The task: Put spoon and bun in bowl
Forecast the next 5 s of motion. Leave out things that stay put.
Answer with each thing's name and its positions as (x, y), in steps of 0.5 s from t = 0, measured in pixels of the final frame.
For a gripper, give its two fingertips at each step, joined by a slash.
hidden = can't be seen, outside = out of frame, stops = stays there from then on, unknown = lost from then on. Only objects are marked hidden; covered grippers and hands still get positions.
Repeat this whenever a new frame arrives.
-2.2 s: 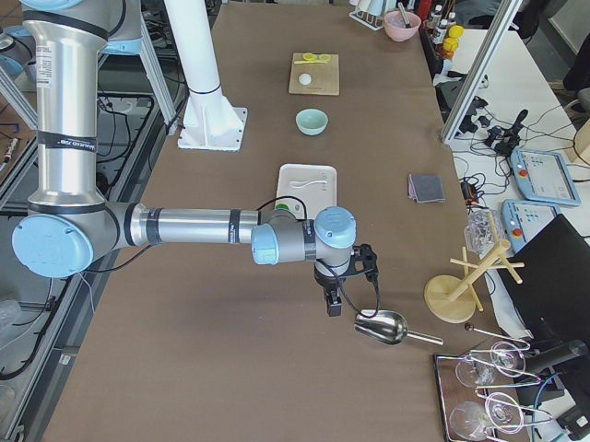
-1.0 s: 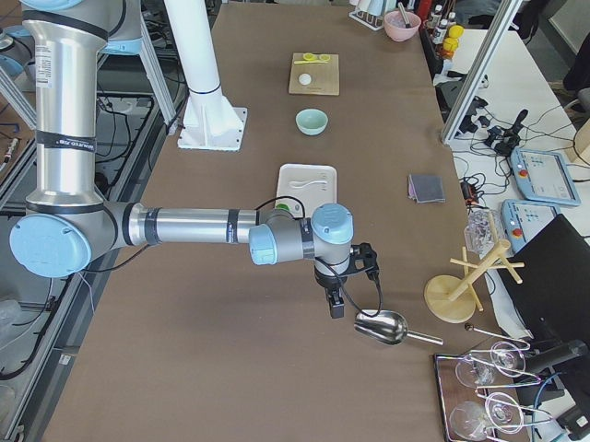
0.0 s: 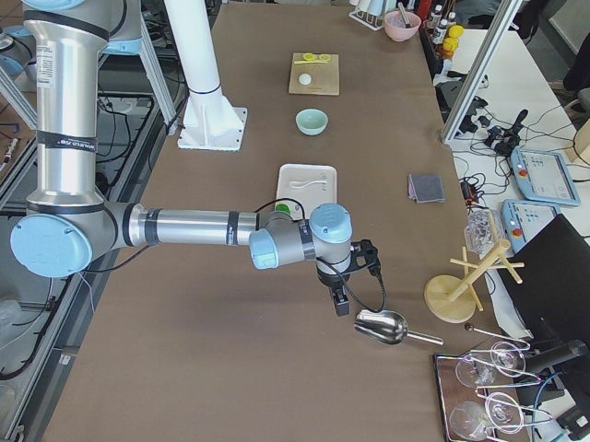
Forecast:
white spoon: (306, 183) hidden hidden hidden hidden (306, 183) (306, 183) (306, 183) (314, 165) (320, 145) (320, 128)
robot's left gripper: outside/(331, 4) outside/(331, 5) (335, 8)/(333, 15) (333, 29)/(332, 36) (332, 38)/(330, 46) (331, 39)/(330, 46) (331, 39)/(330, 46) (331, 39)/(330, 46) (331, 38)/(330, 45) (329, 39)/(328, 46) (317, 51)/(316, 58)
robot's right gripper: (331, 281)/(340, 310) (335, 272)/(345, 300) (339, 234)/(349, 261) (331, 179)/(336, 202) (317, 165)/(321, 183) (311, 173)/(315, 187) (310, 180)/(312, 186) (311, 182)/(312, 185) (319, 167)/(319, 171) (326, 135)/(324, 138) (317, 122)/(315, 125)

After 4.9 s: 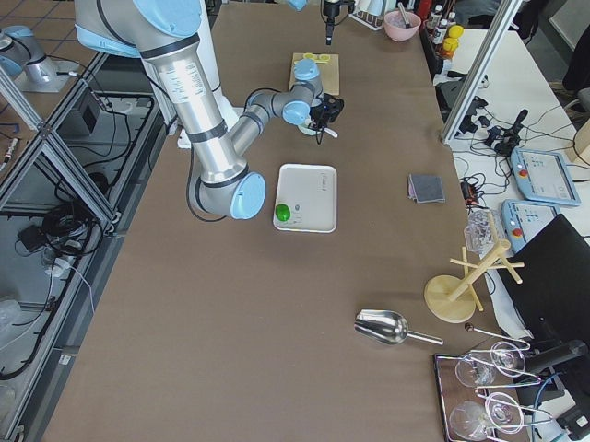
white spoon: (322, 129) (316, 124) (312, 122) (312, 122) (312, 122) hidden hidden hidden hidden hidden (312, 122)
round white bun: hidden (305, 79) (305, 79) (305, 79) (305, 79) (308, 83) (312, 88) (315, 91) hidden hidden (317, 121)
robot's left gripper: (321, 48)/(319, 54) (312, 59)/(309, 66) (307, 67)/(304, 76) (305, 72)/(302, 79) (303, 77)/(302, 80) (304, 79)/(303, 79) (309, 82)/(309, 82) (313, 91)/(313, 93) (318, 76)/(318, 81) (333, 52)/(328, 59) (345, 12)/(339, 20)
robot's right gripper: (319, 122)/(317, 125) (318, 124)/(315, 128) (324, 117)/(314, 132) (323, 123)/(312, 141) (323, 126)/(312, 144) (325, 128)/(313, 146) (325, 139)/(314, 158) (327, 147)/(317, 165) (329, 149)/(319, 168) (326, 174)/(320, 194) (324, 213)/(324, 238)

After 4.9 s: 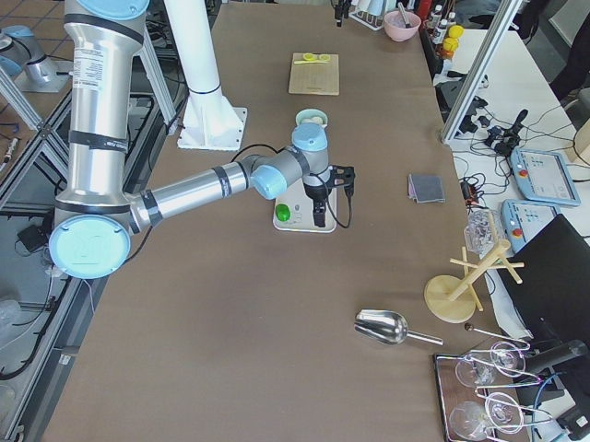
robot's left gripper: (344, 22)/(338, 29) outside outside outside outside outside outside/(336, 1) outside/(337, 1) outside/(331, 2) stops
robot's right gripper: (324, 203)/(322, 226) (328, 245)/(331, 273) (329, 256)/(331, 287) (331, 256)/(333, 288) (336, 253)/(339, 285) (354, 255)/(358, 287) (372, 259)/(375, 290) (368, 267)/(370, 299) (362, 271)/(364, 304) (364, 269)/(365, 301) (362, 272)/(362, 306)

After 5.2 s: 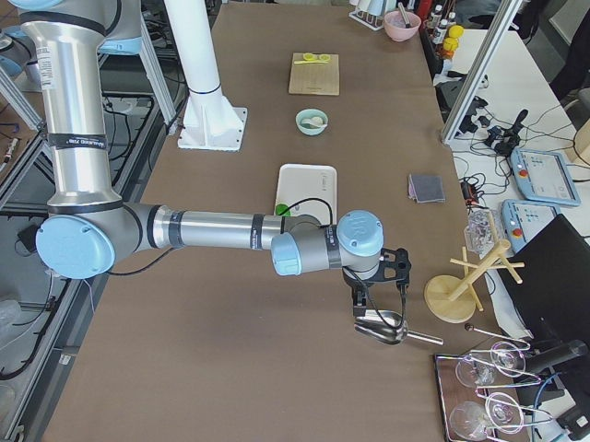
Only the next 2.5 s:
robot's right gripper: (360, 274)/(360, 307) (353, 274)/(353, 306) (348, 276)/(348, 309) (348, 275)/(348, 309) (346, 272)/(346, 305) (348, 266)/(349, 299)

